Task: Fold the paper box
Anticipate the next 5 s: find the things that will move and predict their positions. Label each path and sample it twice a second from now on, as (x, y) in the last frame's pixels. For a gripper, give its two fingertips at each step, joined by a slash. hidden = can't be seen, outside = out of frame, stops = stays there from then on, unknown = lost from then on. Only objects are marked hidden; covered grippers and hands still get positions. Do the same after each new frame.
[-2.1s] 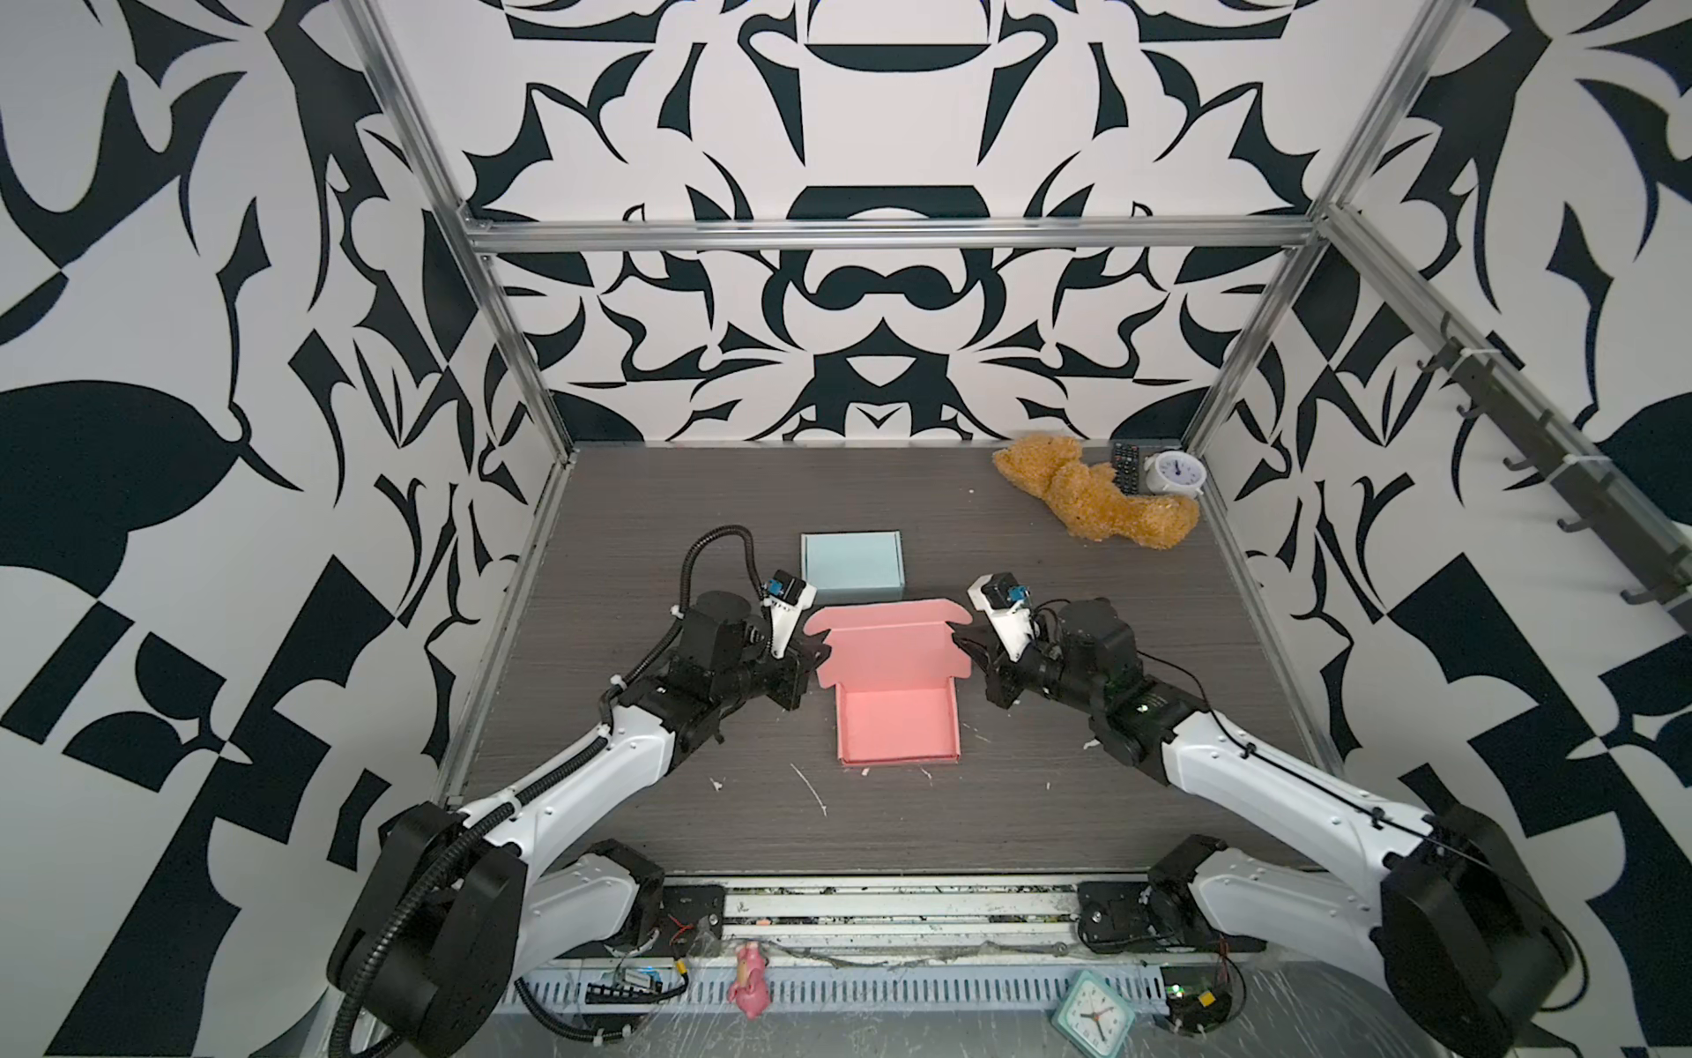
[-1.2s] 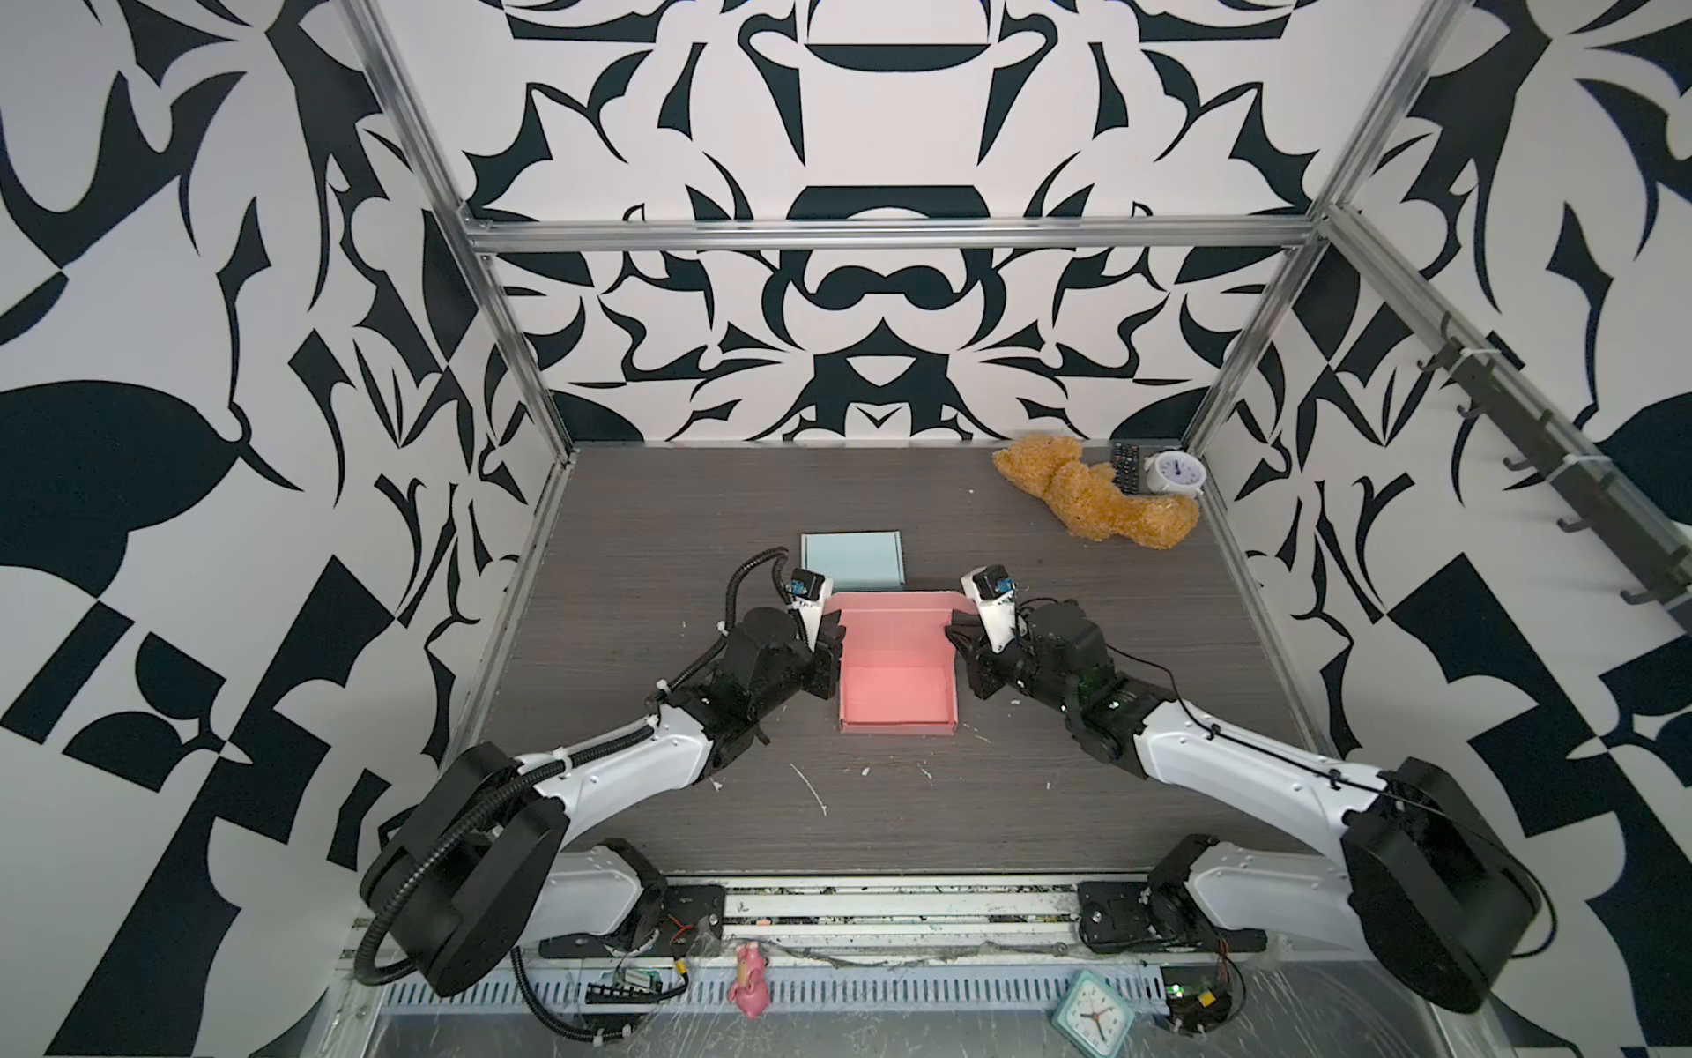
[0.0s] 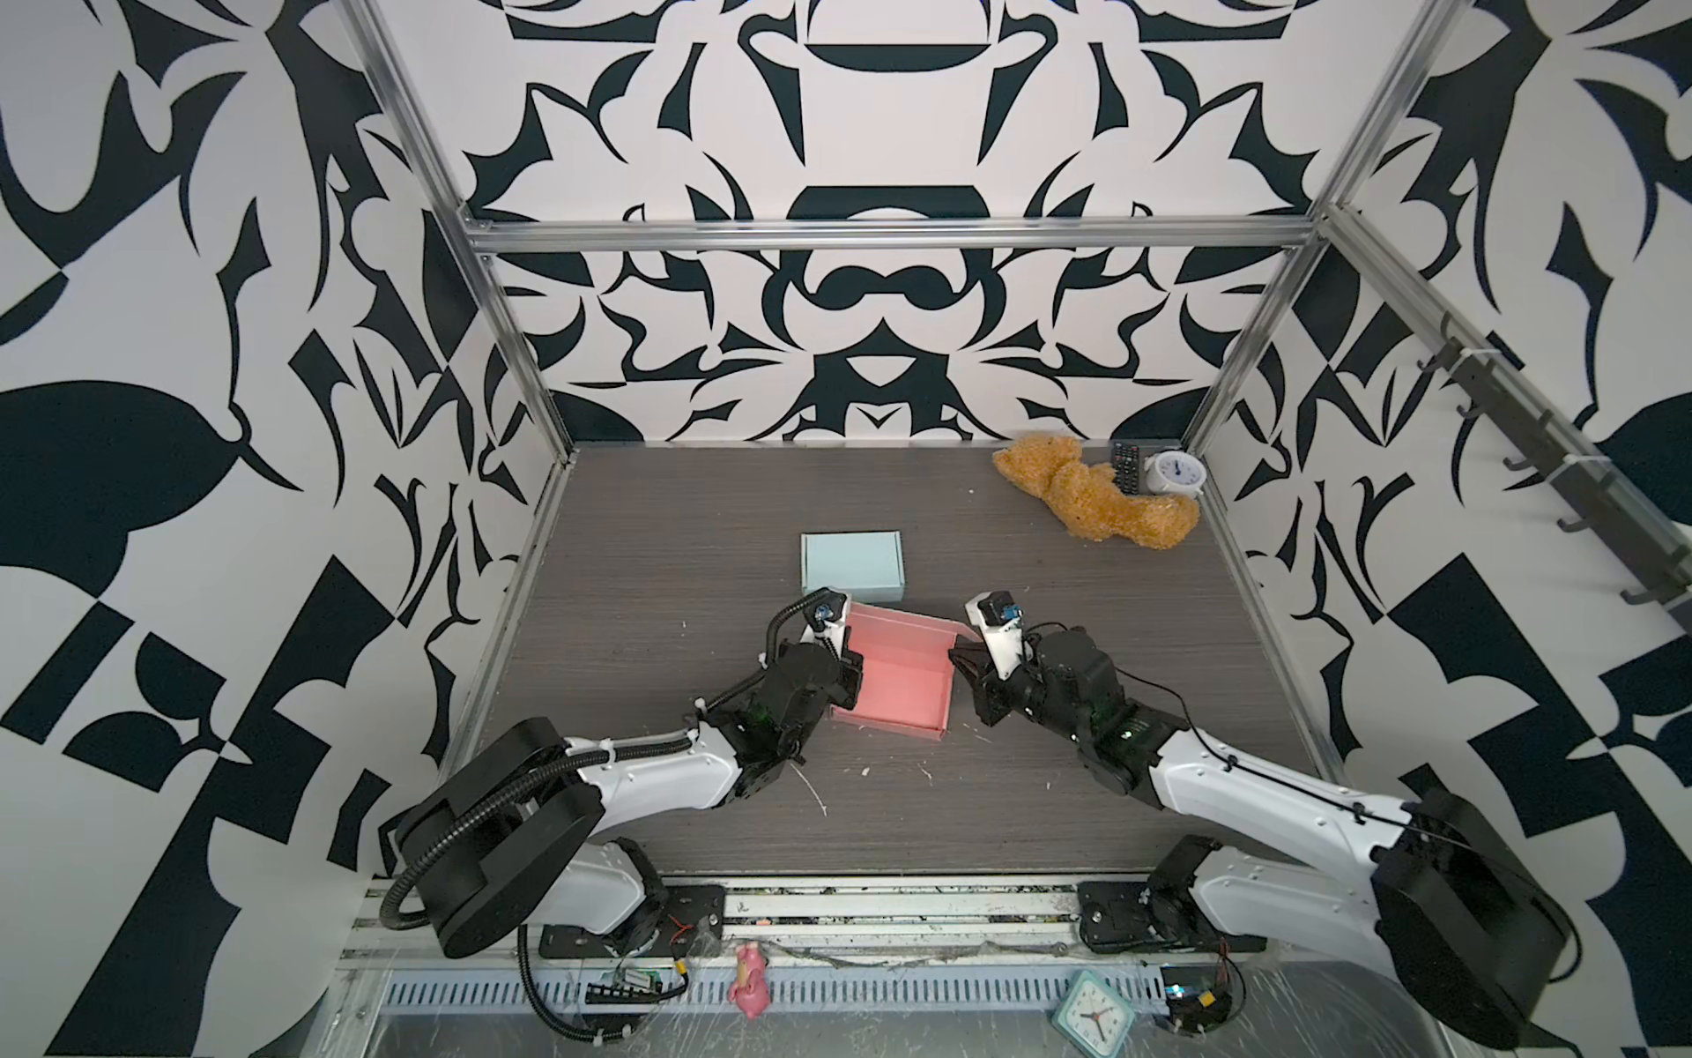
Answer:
robot's left gripper: (847, 630)/(850, 631) (846, 638)/(850, 639) (846, 651)/(851, 652) (853, 655)/(857, 657) (857, 660)/(860, 662) (856, 661)/(861, 663) (833, 669)/(873, 687) (818, 698)/(879, 726) (800, 700)/(867, 730) (802, 646)/(867, 660) (812, 628)/(872, 633)
robot's right gripper: (948, 655)/(953, 651) (945, 657)/(950, 653) (948, 665)/(954, 661) (954, 674)/(962, 668) (957, 689)/(976, 677) (967, 702)/(1000, 683) (981, 699)/(1019, 680) (978, 690)/(1017, 672) (967, 674)/(1008, 654) (956, 660)/(998, 639) (961, 638)/(1003, 623)

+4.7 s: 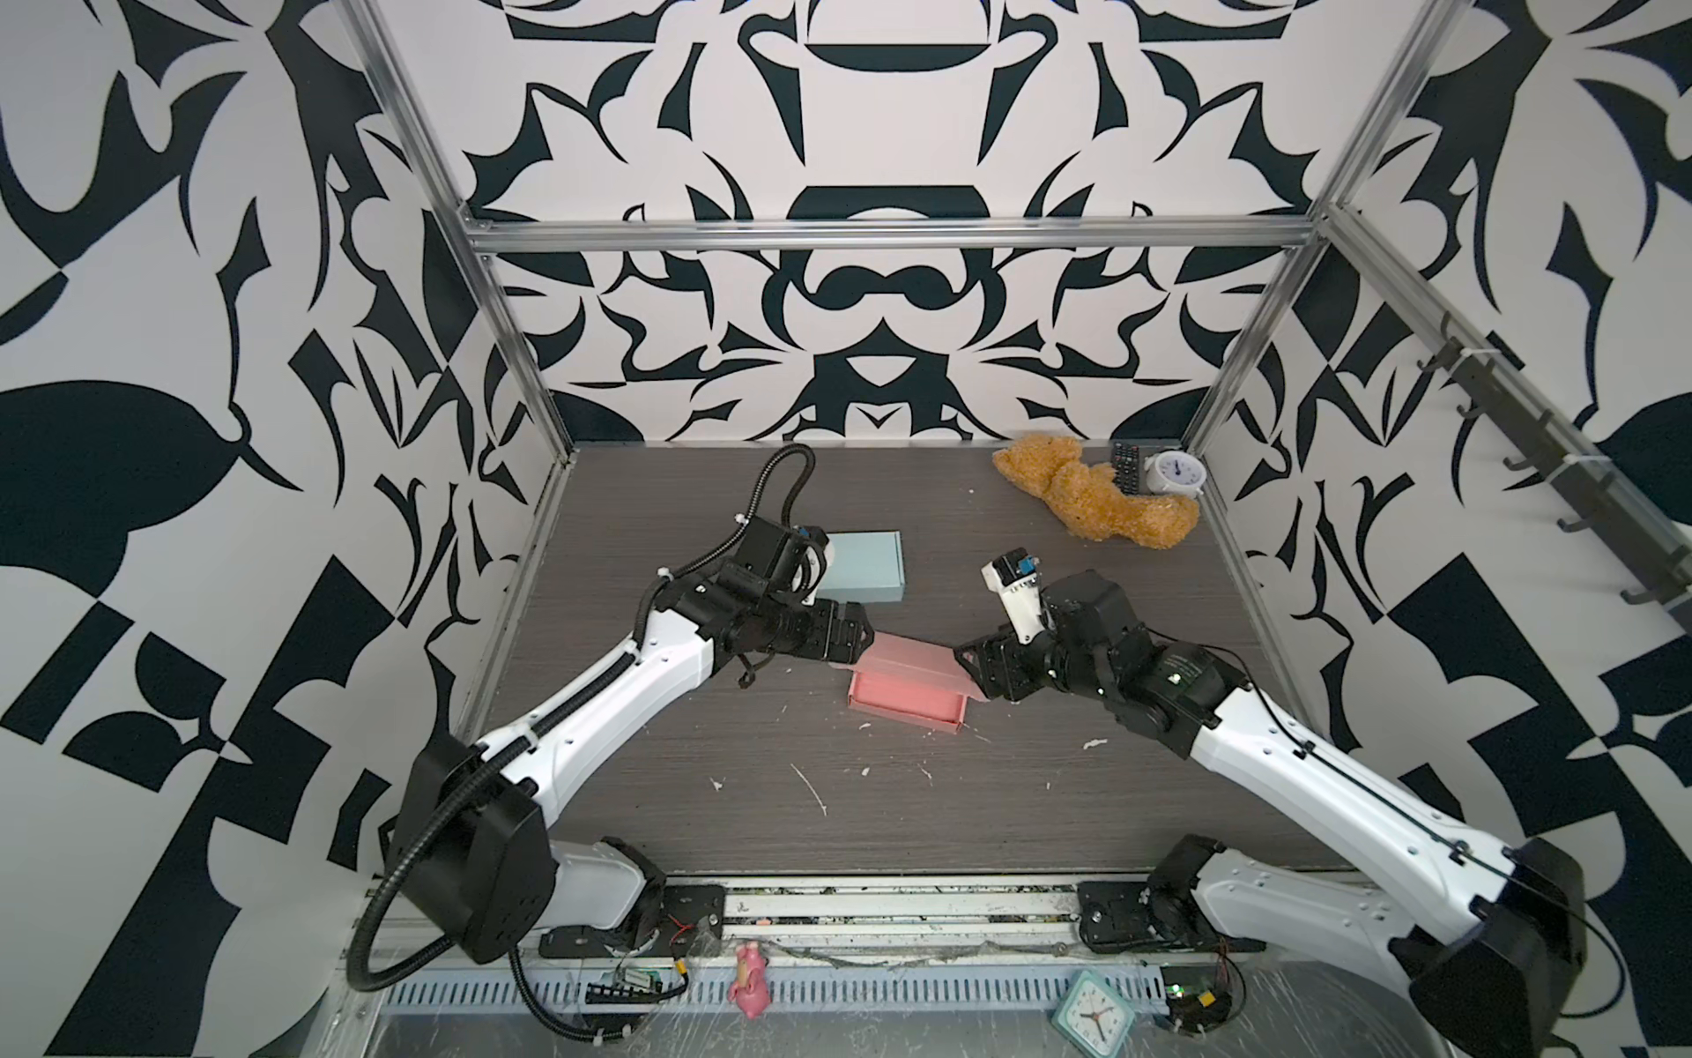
robot's left gripper: (809, 631)/(871, 639) (815, 629)/(874, 635) (819, 633)/(876, 639) (818, 652)/(872, 657) (818, 664)/(869, 668) (821, 672)/(867, 675) (828, 680)/(865, 683) (834, 685)/(864, 687) (836, 682)/(864, 684) (846, 675)/(873, 676) (846, 691)/(868, 692)
robot's right gripper: (956, 652)/(1000, 632) (954, 642)/(994, 629) (947, 663)/(985, 651) (950, 677)/(987, 666) (951, 686)/(988, 675) (948, 690)/(986, 680) (946, 692)/(981, 683) (943, 692)/(978, 684) (941, 691)/(975, 682) (936, 688)/(969, 681) (926, 689)/(957, 684)

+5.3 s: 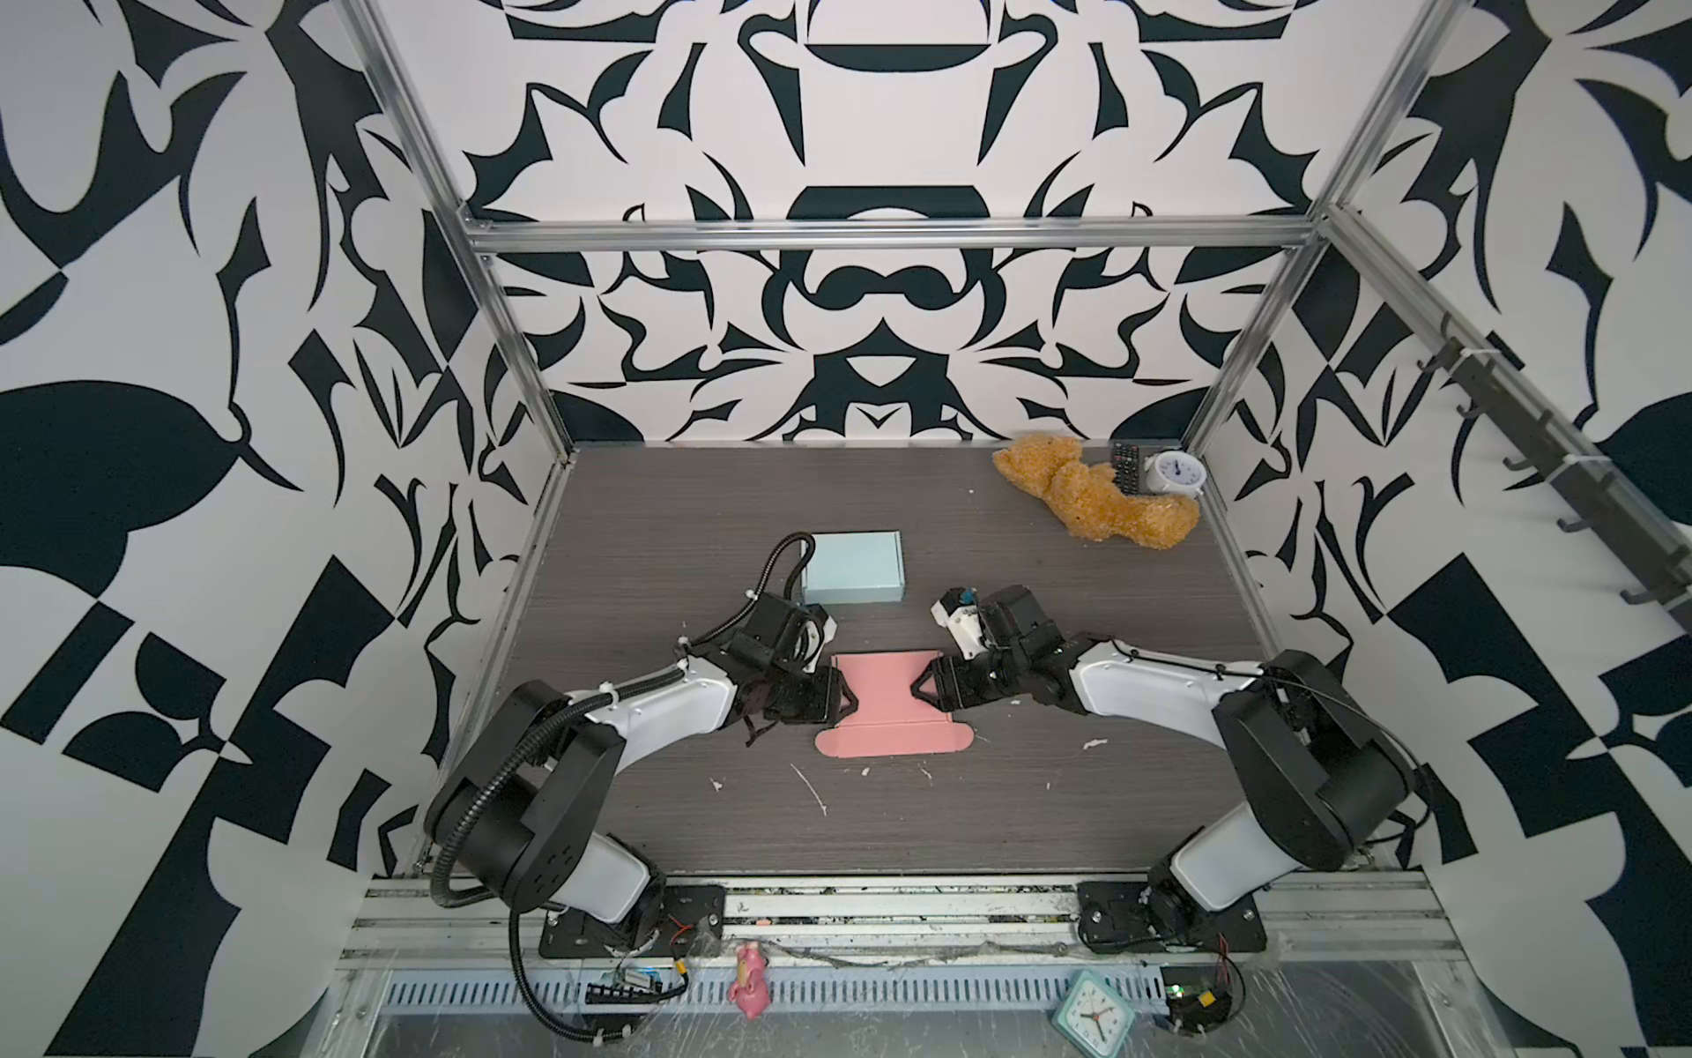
robot's left gripper: (835, 707)/(857, 707) (826, 715)/(848, 715) (817, 711)/(849, 712) (794, 703)/(853, 704) (803, 729)/(860, 734) (810, 744)/(865, 748) (815, 749)/(869, 751) (821, 749)/(874, 752) stops
robot's right gripper: (912, 691)/(942, 684) (904, 699)/(935, 690) (909, 695)/(949, 682) (925, 692)/(969, 677) (940, 714)/(983, 699) (937, 741)/(977, 726) (923, 751)/(963, 736) (914, 754)/(954, 739) stops

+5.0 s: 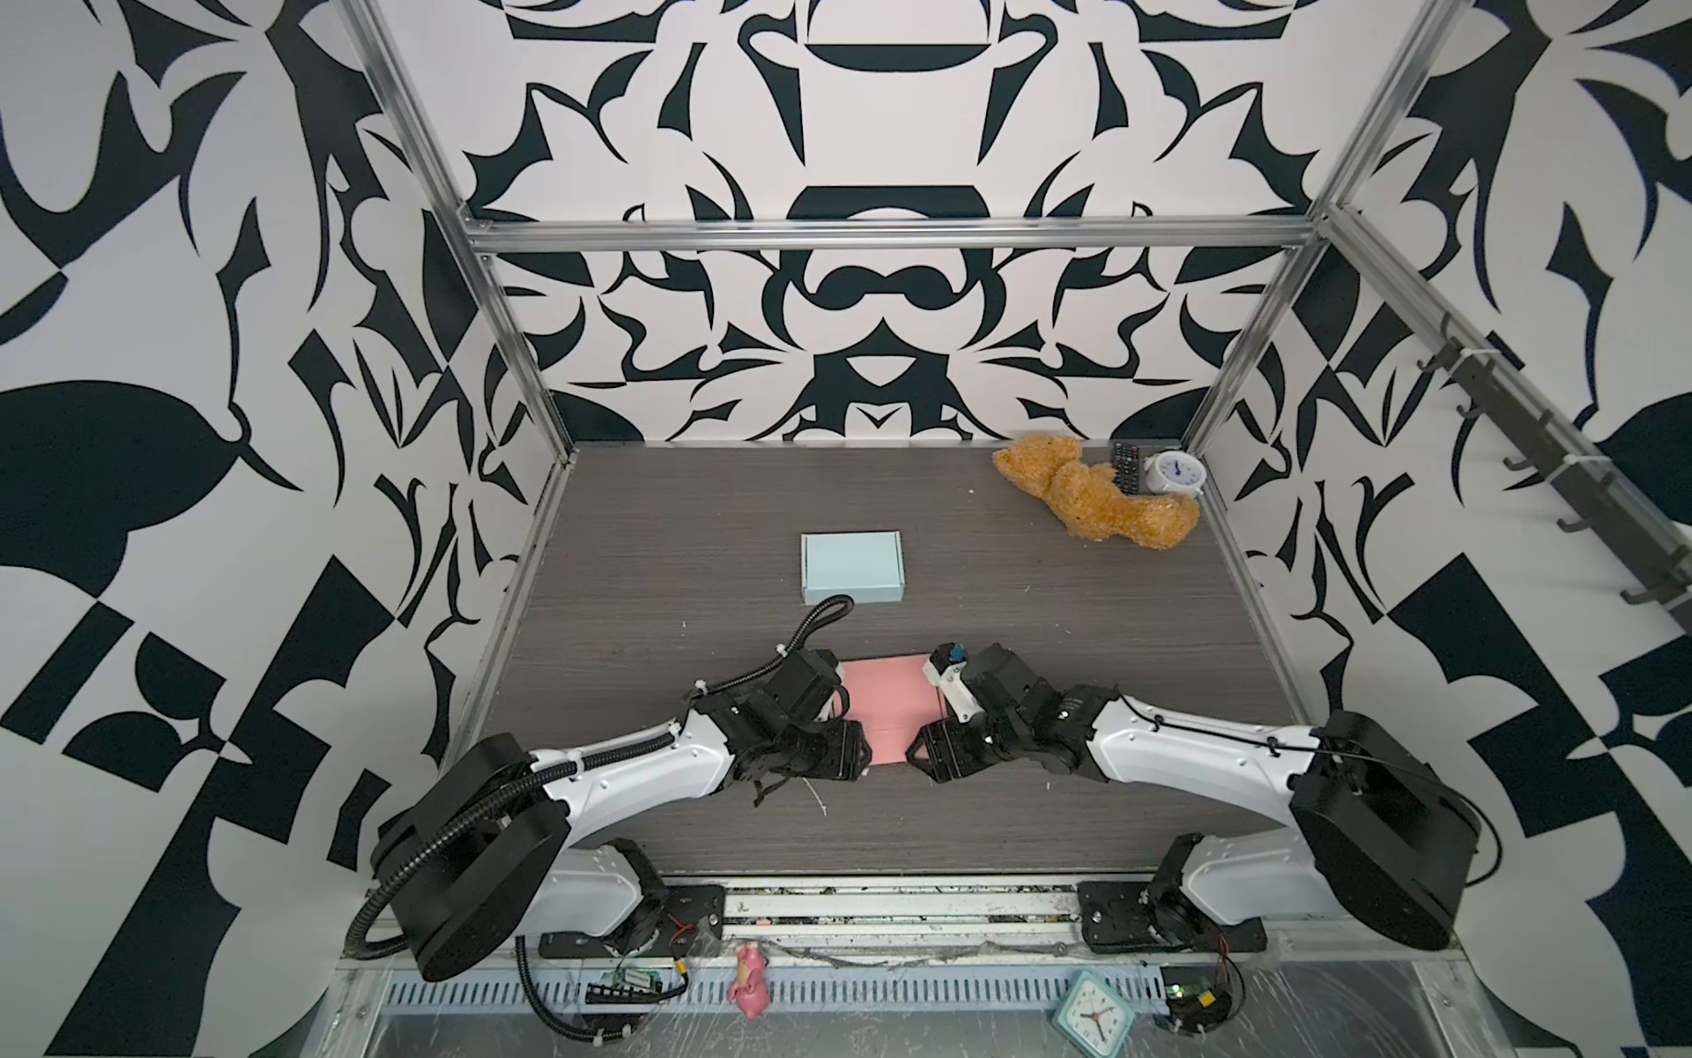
robot's left gripper: (830, 754)/(869, 757) (832, 753)/(866, 756) (832, 750)/(867, 753) (823, 737)/(865, 744) (827, 651)/(867, 652) (846, 654)/(882, 653) (848, 660)/(881, 659) (840, 686)/(873, 686) (840, 715)/(875, 716) (838, 736)/(873, 737) (835, 746)/(871, 746)
robot's right gripper: (908, 758)/(948, 743) (912, 756)/(949, 741) (914, 756)/(952, 741) (918, 752)/(958, 735) (920, 751)/(960, 733) (920, 750)/(961, 732) (925, 747)/(966, 730) (931, 735)/(972, 719) (934, 731)/(975, 716) (931, 724)/(971, 710) (918, 717)/(957, 703)

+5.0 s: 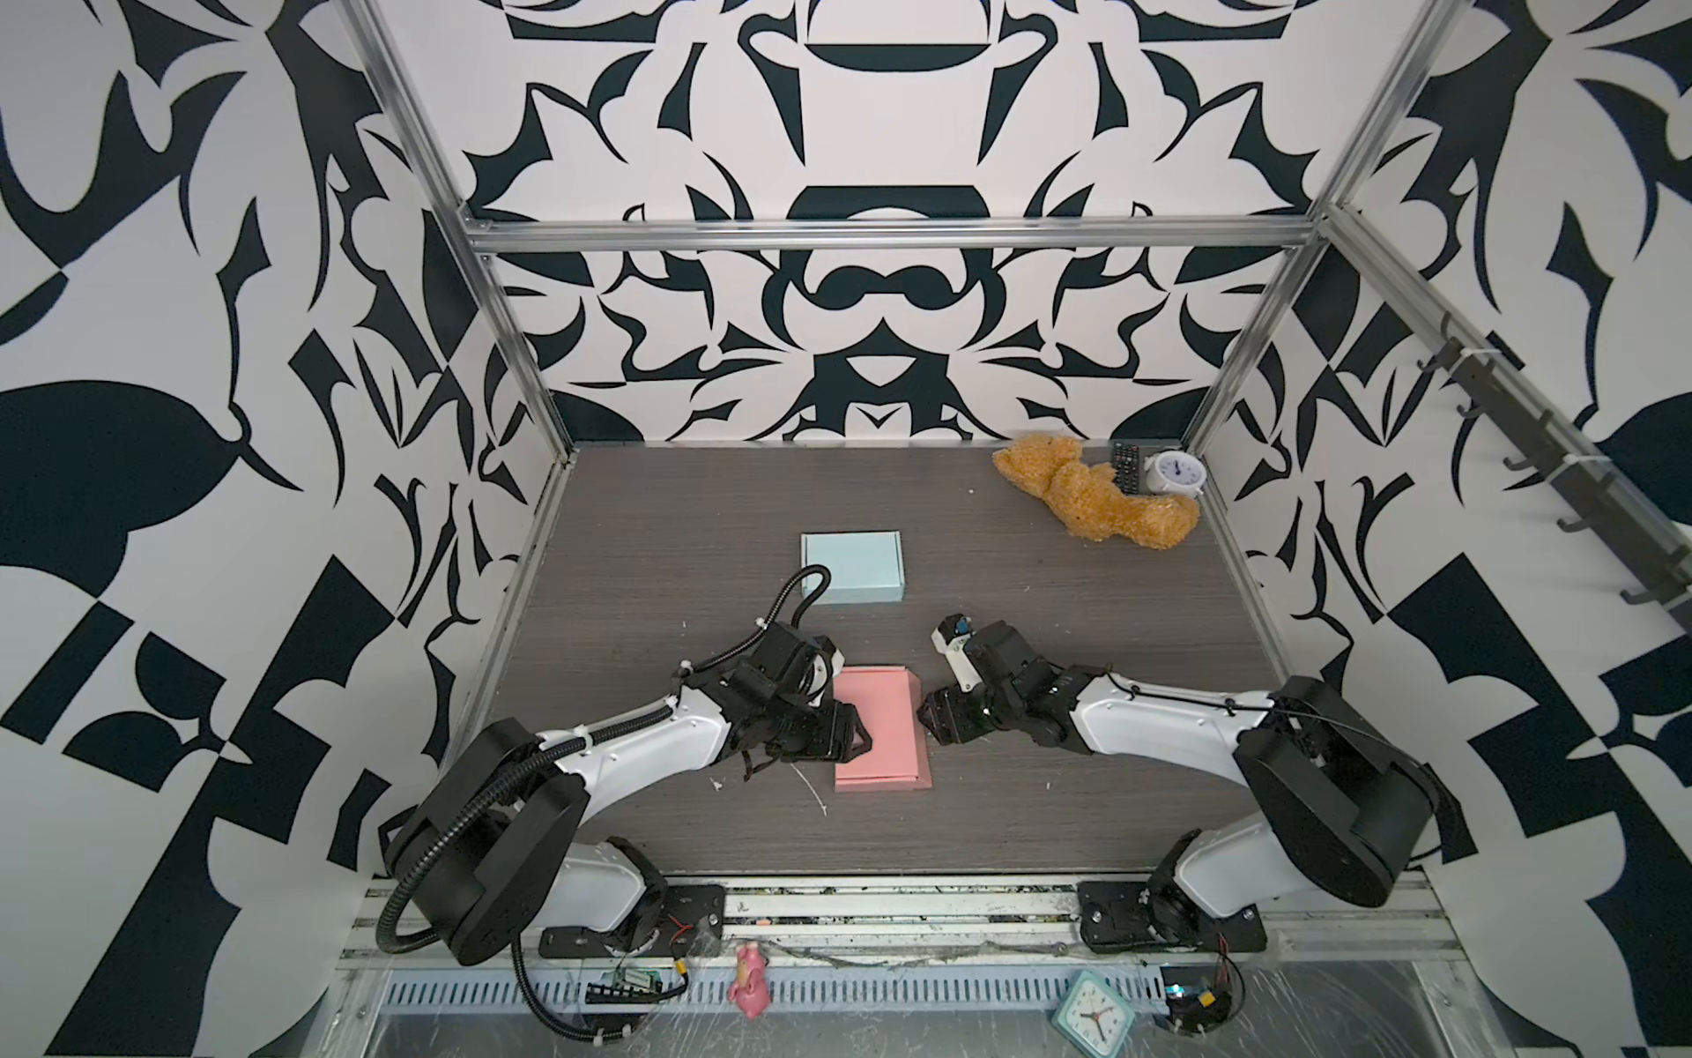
robot's left gripper: (835, 746)/(871, 746) (832, 741)/(869, 741) (819, 728)/(857, 726) (830, 714)/(866, 711) (833, 715)/(869, 711) (834, 715)/(869, 711) (833, 716)/(868, 712) (825, 701)/(865, 698) (817, 741)/(858, 739) (830, 761)/(871, 760) (838, 770)/(876, 769)
robot's right gripper: (918, 717)/(957, 703) (931, 723)/(965, 710) (934, 702)/(941, 699) (923, 692)/(924, 691) (915, 690)/(917, 690) (906, 691)/(907, 691) (904, 691)/(904, 691) (928, 708)/(931, 706) (940, 745)/(942, 744) (931, 761)/(932, 760) (924, 771)/(926, 770)

